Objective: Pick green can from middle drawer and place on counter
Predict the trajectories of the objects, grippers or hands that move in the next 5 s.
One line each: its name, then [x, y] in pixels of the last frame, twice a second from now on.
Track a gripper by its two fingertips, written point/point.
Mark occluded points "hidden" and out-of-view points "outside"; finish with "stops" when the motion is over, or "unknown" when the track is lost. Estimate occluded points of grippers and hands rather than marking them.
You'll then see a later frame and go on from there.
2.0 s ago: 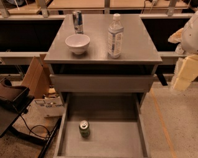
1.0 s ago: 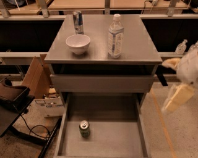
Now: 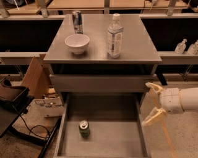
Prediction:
green can: [84, 129] [84, 129] [84, 129] [84, 129] [84, 129] [84, 129] [84, 129] [84, 129] [85, 132] [86, 136] [94, 134]
robot gripper with cream fingers: [143, 124]/[146, 84] [130, 128]/[134, 90] [118, 131]/[121, 96] [106, 135]/[110, 102] [94, 140]/[100, 109] [88, 142]/[95, 111] [83, 145]/[89, 114] [79, 139]/[84, 120] [79, 138]/[83, 123] [80, 139]/[85, 125] [88, 136]/[93, 123]

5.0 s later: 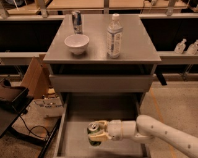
green can: [94, 134] [112, 111] [121, 92] [125, 75] [130, 57] [131, 34] [132, 14] [135, 13] [135, 22] [134, 29] [132, 31]
robot gripper with cream fingers: [88, 136]/[93, 123] [105, 112]/[112, 100] [114, 91]/[121, 81] [118, 73]/[125, 63] [122, 54]/[130, 46] [123, 31]/[132, 24] [124, 11]/[132, 4] [127, 10]/[134, 5] [129, 17]/[136, 13] [128, 25]/[135, 21] [126, 27]/[134, 23]

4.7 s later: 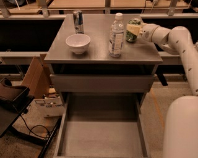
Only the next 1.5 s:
robot gripper with cream fingers: [127, 27]/[134, 23] [126, 27]/[133, 23] [125, 28]/[132, 24] [123, 29]/[131, 24]

